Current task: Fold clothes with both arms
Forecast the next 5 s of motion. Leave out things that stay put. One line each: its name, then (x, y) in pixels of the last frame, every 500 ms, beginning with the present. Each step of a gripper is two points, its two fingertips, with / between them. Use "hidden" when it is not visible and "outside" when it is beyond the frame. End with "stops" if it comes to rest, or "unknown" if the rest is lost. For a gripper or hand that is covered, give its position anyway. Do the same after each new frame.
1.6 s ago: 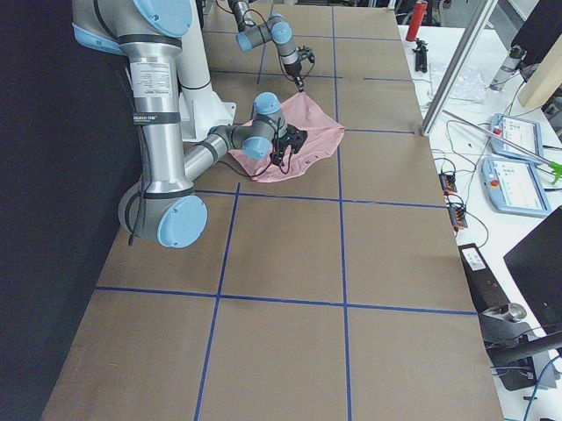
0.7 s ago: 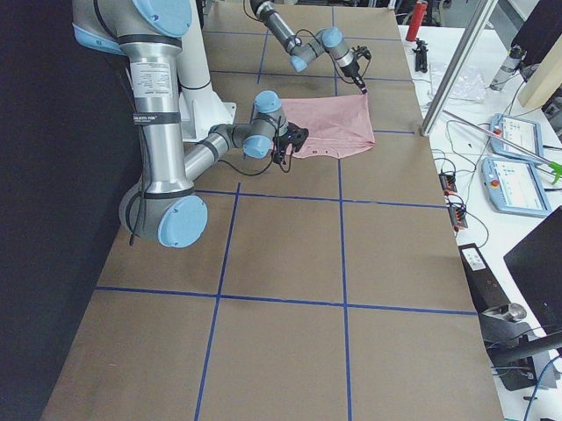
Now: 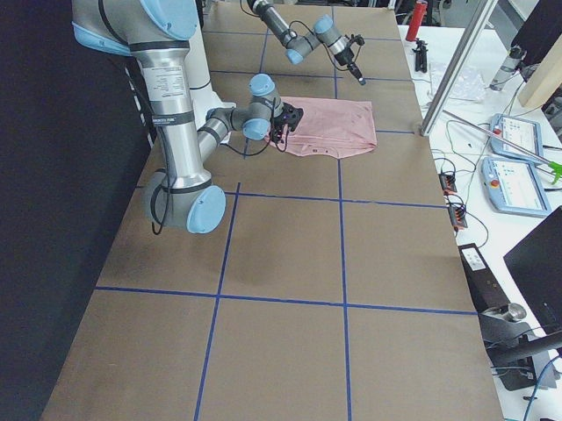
robot's left gripper: (363, 84)/(364, 85) (359, 83)/(360, 84) (357, 84)/(359, 86) (357, 85)/(358, 86) (355, 83)/(356, 84) (351, 82)/(352, 83) (348, 80)/(350, 81) (329, 88)/(332, 88) (299, 89)/(303, 92) (279, 93)/(283, 98) (271, 97)/(275, 102)
robot's right gripper: (293, 124)/(283, 141) (285, 116)/(274, 129) (284, 126)/(275, 137) (282, 132)/(272, 143) (277, 133)/(268, 144) (277, 138)/(274, 140) stops

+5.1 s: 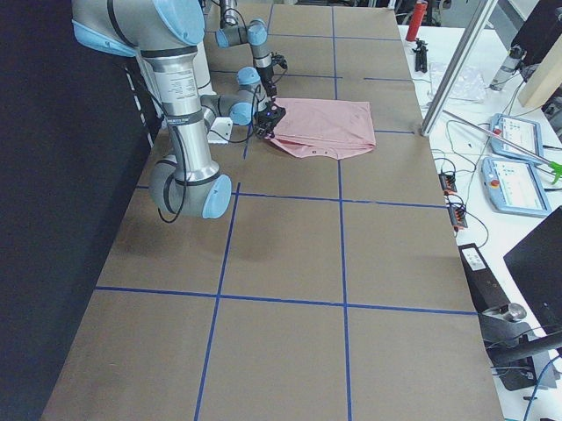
pink shirt: (321, 127) (321, 127) (319, 127) (315, 128) (316, 130) (322, 132) (327, 133) (331, 134) stops
robot's left gripper: (270, 97)/(274, 102) (268, 100)/(271, 104) (268, 100)/(270, 102) (267, 98)/(268, 98) (265, 86)/(265, 86) (307, 87)/(308, 87) (337, 90)/(337, 90) (349, 96)/(350, 96) (362, 95)/(365, 98) (359, 89)/(363, 91) (347, 91)/(347, 91)
robot's right gripper: (273, 137)/(273, 137) (273, 136)/(273, 136) (273, 136)/(273, 136) (269, 135)/(269, 135) (264, 130)/(264, 130) (307, 125)/(307, 125) (333, 130)/(333, 130) (354, 141)/(353, 141) (380, 143)/(374, 153) (374, 126)/(366, 143) (352, 118)/(344, 134)

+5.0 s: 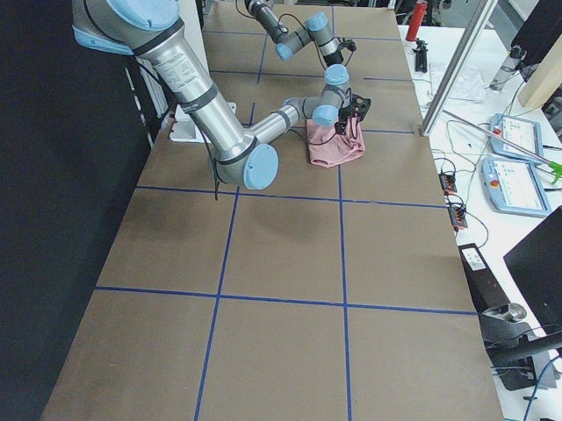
robot's left gripper: (348, 91)/(348, 91) (337, 80)/(337, 81) (336, 77)/(336, 77) (339, 67)/(339, 67) (337, 39)/(337, 39) (331, 8)/(327, 13) outside/(316, 1) outside outside/(308, 2) outside outside
robot's right gripper: (353, 118)/(344, 134) (339, 122)/(336, 128) (342, 120)/(342, 120) (347, 134)/(347, 134) (356, 178)/(355, 179) (350, 236)/(351, 256) (334, 264)/(340, 294) (326, 264)/(332, 296) stops

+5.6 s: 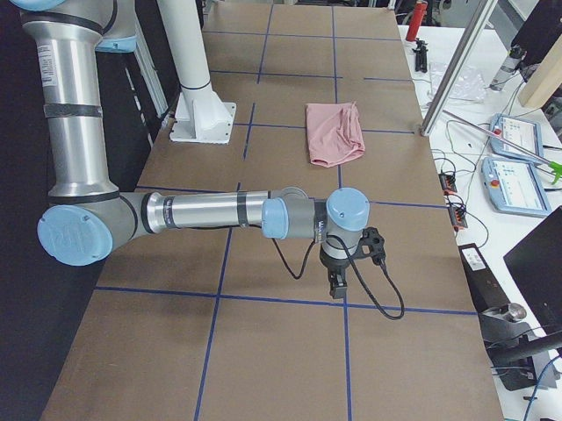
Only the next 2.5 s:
robot's right gripper: (327, 262)/(334, 292) (327, 261)/(334, 291) (328, 259)/(335, 289) (335, 257)/(344, 287) (324, 260)/(331, 290) (324, 258)/(331, 288)

